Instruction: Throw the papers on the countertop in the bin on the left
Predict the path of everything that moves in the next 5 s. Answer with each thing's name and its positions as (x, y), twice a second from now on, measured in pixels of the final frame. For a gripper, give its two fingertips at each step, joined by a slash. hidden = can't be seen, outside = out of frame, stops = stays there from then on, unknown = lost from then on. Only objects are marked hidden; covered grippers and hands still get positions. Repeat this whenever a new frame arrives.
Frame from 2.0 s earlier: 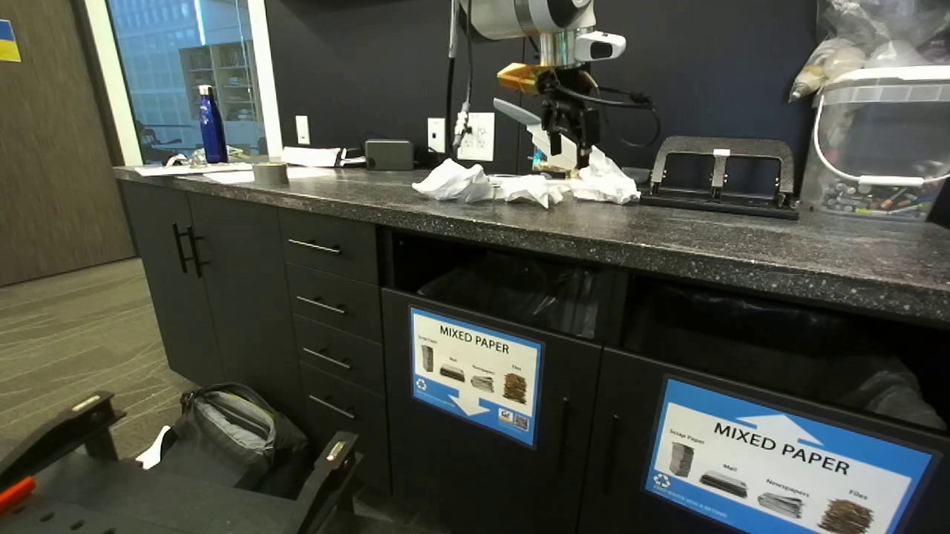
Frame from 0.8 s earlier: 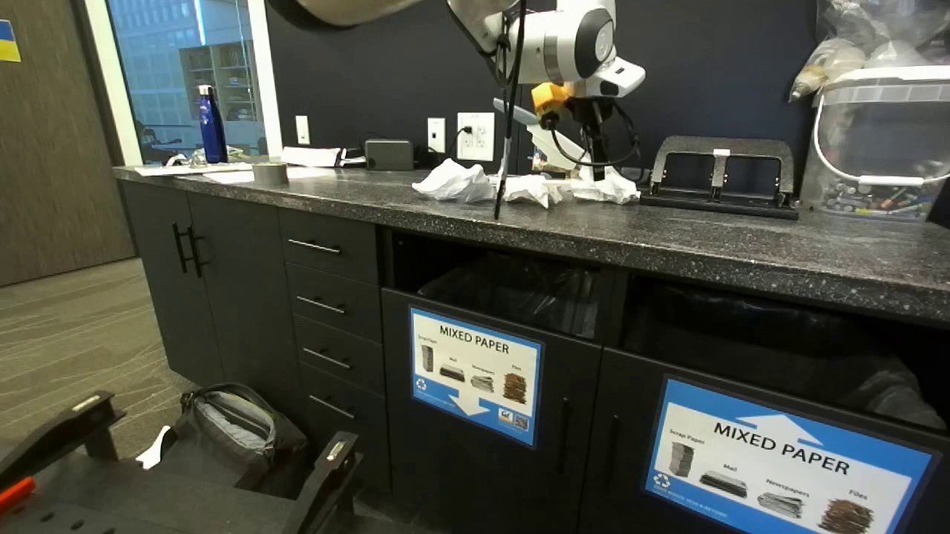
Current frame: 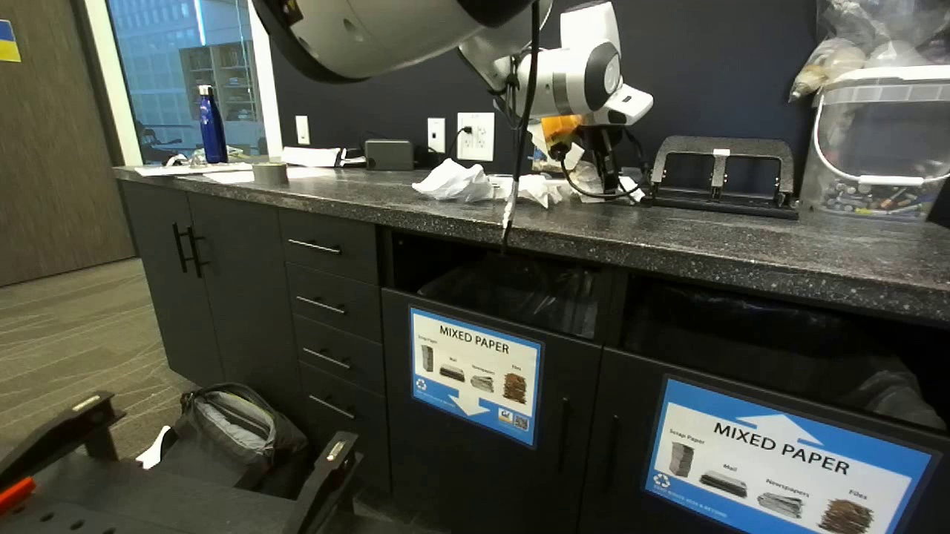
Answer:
large crumpled paper with writing: (604, 185) (594, 189) (585, 193) (576, 196) (583, 205) (580, 213) (579, 223) (594, 214) (583, 184) (559, 174) (495, 213)
gripper: (611, 199)/(608, 191) (622, 206)/(618, 202) (608, 207)/(602, 207) (596, 211)/(589, 213) (610, 221)/(599, 224) (597, 220)/(583, 224) (611, 228)/(594, 232) (642, 216)/(622, 221) (623, 173)/(602, 176) (602, 184)/(581, 184) (534, 221)/(517, 220)

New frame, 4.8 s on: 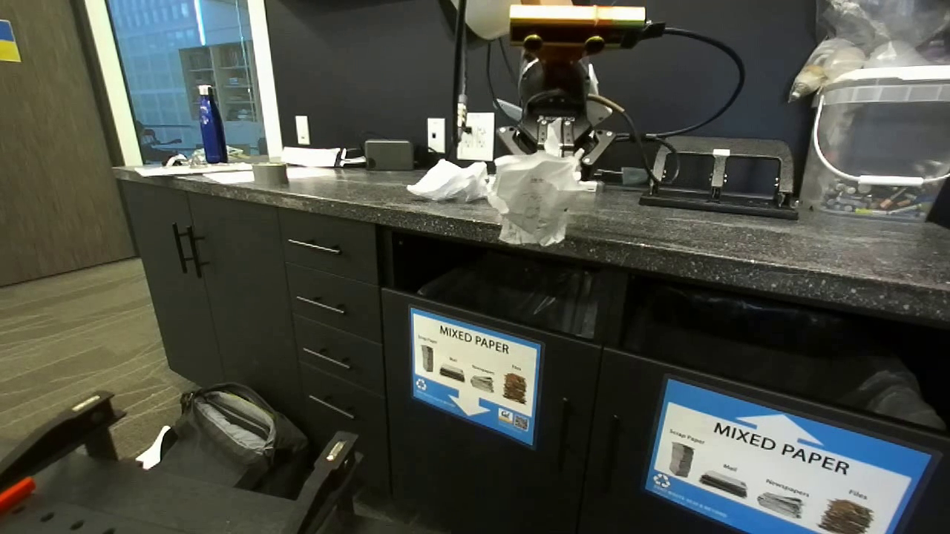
large crumpled paper with writing: (536, 194) (433, 242) (395, 295) (401, 318) (433, 310) (468, 299) (490, 289) hidden hidden hidden hidden
gripper: (569, 204)/(551, 203) (462, 256)/(447, 254) (416, 301)/(403, 301) (422, 317)/(411, 317) (454, 296)/(445, 295) (485, 288)/(477, 286) (505, 282)/(499, 278) (516, 290)/(494, 276) (516, 292)/(482, 278) (491, 277)/(447, 268) (483, 199)/(432, 200)

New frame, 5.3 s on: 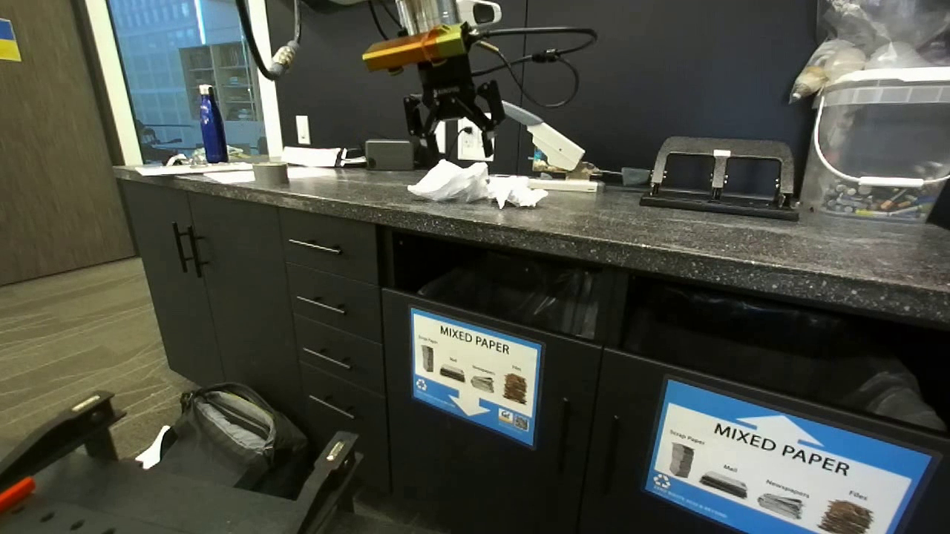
crumpled white paper: (450, 182) (450, 182) (450, 182) (450, 182) (453, 183) (457, 184) (456, 185) (445, 187) (432, 192) (400, 274) (412, 363)
gripper: (489, 154)/(439, 160) (499, 155)/(455, 156) (454, 169)/(425, 164) (453, 181)/(432, 172) (469, 198)/(452, 191) (472, 196)/(466, 195) (470, 197)/(463, 197) (457, 203)/(449, 202) (444, 210)/(435, 210) (411, 289)/(399, 288) (431, 389)/(418, 389)

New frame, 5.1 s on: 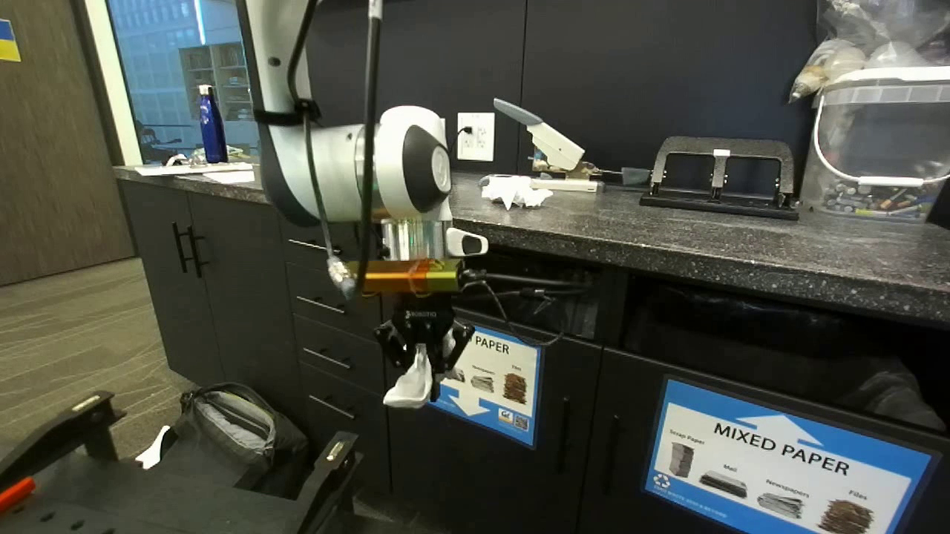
crumpled white paper: (416, 375) (419, 365) (453, 300) (472, 293) (489, 288) (496, 288) hidden hidden hidden hidden hidden
gripper: (434, 395)/(422, 394) (437, 372)/(427, 370) (468, 300)/(460, 297) (488, 290)/(481, 287) (500, 298)/(487, 291) (510, 303)/(480, 286) (499, 302)/(464, 289) (485, 273)/(443, 268) (480, 215)/(433, 222) (491, 143)/(447, 149) (526, 168)/(482, 171)

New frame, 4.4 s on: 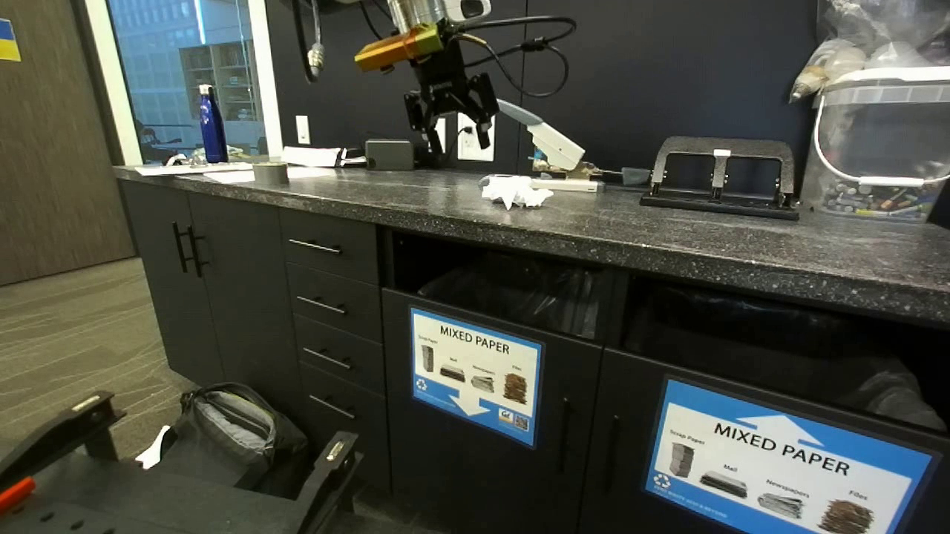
small crumpled white paper: (515, 191) (515, 191) (514, 192) (509, 194) (503, 196) (489, 199) (441, 238) (412, 305) (423, 309) (444, 298) hidden
gripper: (486, 146)/(442, 153) (521, 162)/(476, 166) (548, 182)/(505, 185) (546, 200)/(523, 202) (536, 204)/(528, 205) (512, 214)/(504, 214) (467, 246)/(459, 245) (428, 328)/(420, 327) (443, 334)/(436, 333) (460, 299)/(454, 298) (484, 289)/(479, 287)

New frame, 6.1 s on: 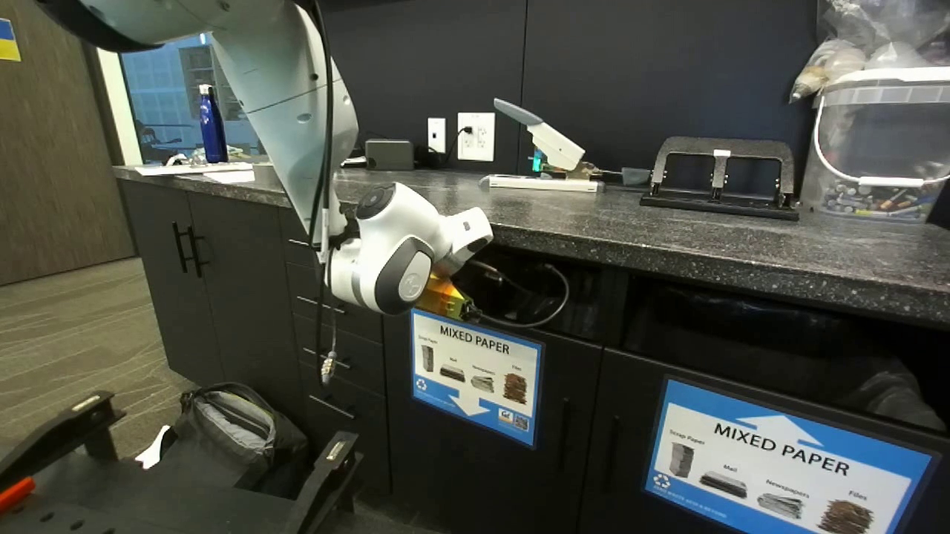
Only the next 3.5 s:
gripper: (509, 293)/(486, 287) (514, 300)/(478, 296) (501, 289)/(458, 288) (529, 200)/(478, 216) (535, 86)/(476, 114) (514, 46)/(448, 79) (485, 95)/(421, 120) (460, 120)/(398, 129)

